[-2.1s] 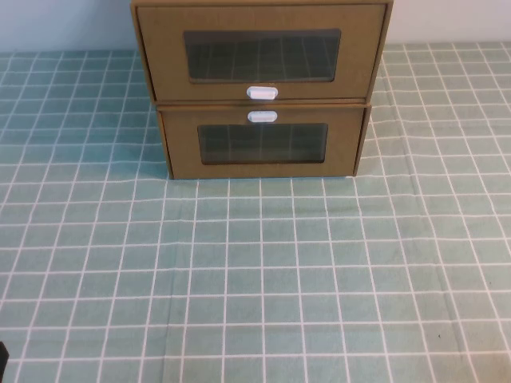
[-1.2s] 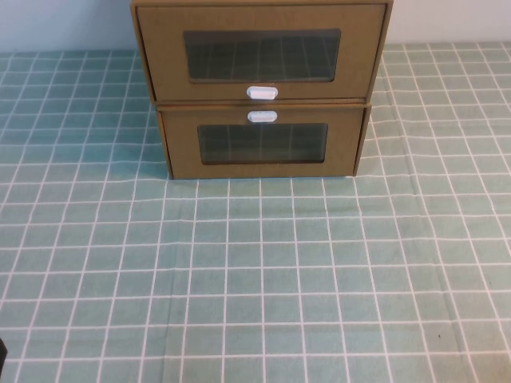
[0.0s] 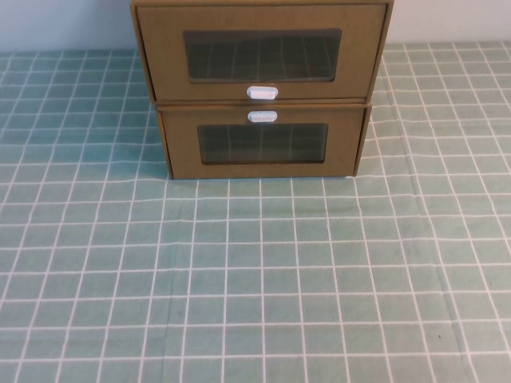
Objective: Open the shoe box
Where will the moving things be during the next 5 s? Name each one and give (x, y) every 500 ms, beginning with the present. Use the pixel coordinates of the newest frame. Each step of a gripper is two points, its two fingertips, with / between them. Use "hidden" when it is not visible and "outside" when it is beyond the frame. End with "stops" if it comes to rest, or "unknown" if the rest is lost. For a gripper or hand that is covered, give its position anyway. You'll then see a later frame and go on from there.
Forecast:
brown cardboard shoe box drawer: (262, 54) (262, 54) (262, 54) (262, 54) (262, 54) (262, 54) (263, 57) (264, 61) stops
right gripper: outside outside outside outside (371, 119)/(341, 161) (322, 128)/(311, 169) (296, 126)/(293, 164) (280, 110)/(278, 142) (264, 94)/(263, 120) (263, 94)/(262, 110) (263, 94)/(263, 106)

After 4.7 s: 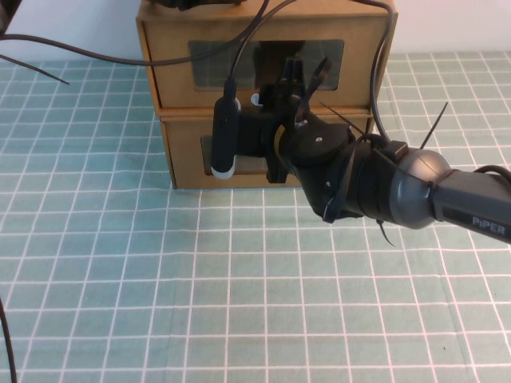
brown cardboard shoe box drawer: (266, 63) (266, 63) (263, 72) (262, 83) (267, 99) (263, 103) stops
right gripper: (264, 95)/(263, 107) (263, 94)/(262, 105) (260, 121)/(259, 131) (258, 150)/(258, 160) (263, 180)/(259, 205) (276, 162)/(256, 242) (340, 93)/(322, 167) (379, 52)/(361, 121) outside outside outside

